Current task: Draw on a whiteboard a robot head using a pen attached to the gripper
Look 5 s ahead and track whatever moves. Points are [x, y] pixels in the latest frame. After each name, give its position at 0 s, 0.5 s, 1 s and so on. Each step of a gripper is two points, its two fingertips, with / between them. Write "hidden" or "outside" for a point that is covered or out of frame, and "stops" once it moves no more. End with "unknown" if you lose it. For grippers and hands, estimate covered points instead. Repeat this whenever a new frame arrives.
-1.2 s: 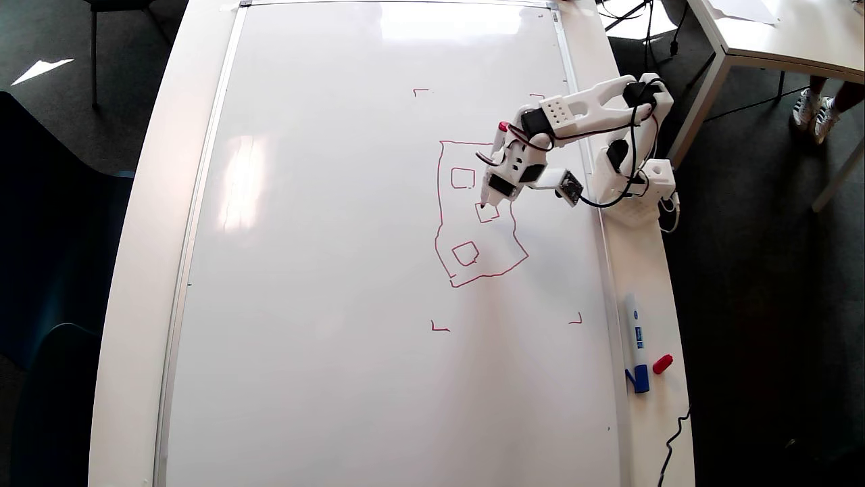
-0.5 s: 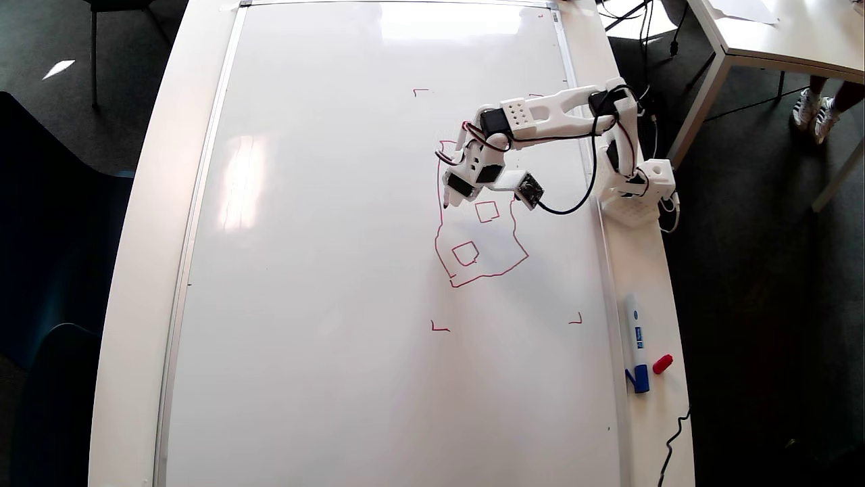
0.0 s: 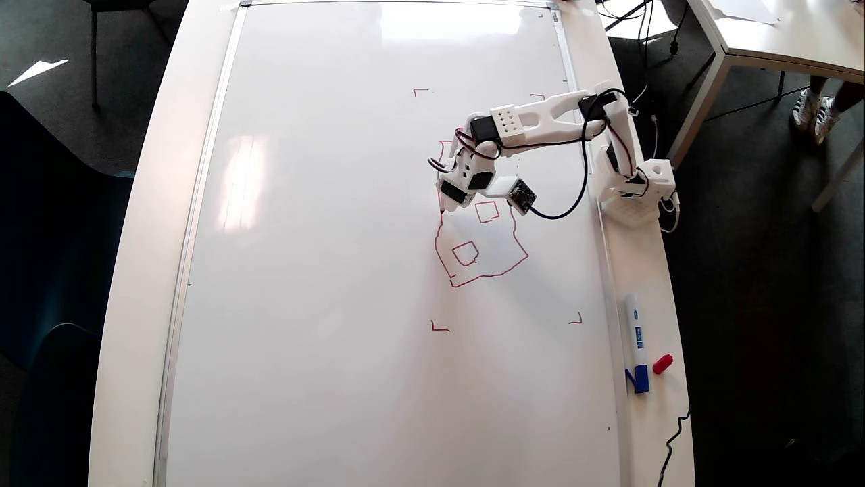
red whiteboard marker: [451, 172] [436, 173] [420, 174] [415, 182] [410, 179] [410, 166] [419, 168] [424, 163] [452, 134] [510, 91] [557, 66]
gripper: [451, 212]/[451, 212] [444, 214]/[444, 214] [420, 216]/[420, 216] [419, 225]/[419, 225] [402, 221]/[402, 221] [411, 206]/[411, 206] [424, 212]/[424, 212] [423, 217]/[423, 217] [412, 166]/[412, 166] [480, 126]/[480, 126] [518, 59]/[518, 59]

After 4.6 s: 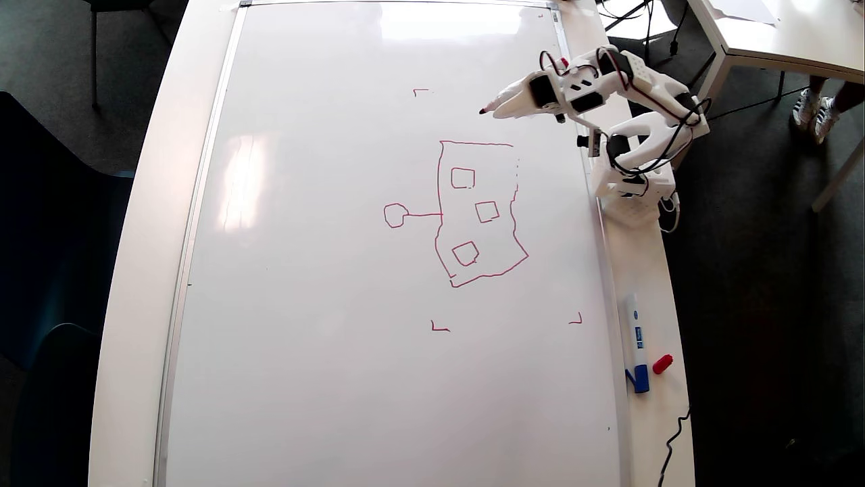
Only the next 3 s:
red whiteboard marker: [524, 85] [565, 61] [627, 50] [647, 55] [662, 58] stops
gripper: [490, 120]/[490, 120] [538, 41]/[538, 41] [649, 37]/[649, 37] [701, 52]/[701, 52] stops

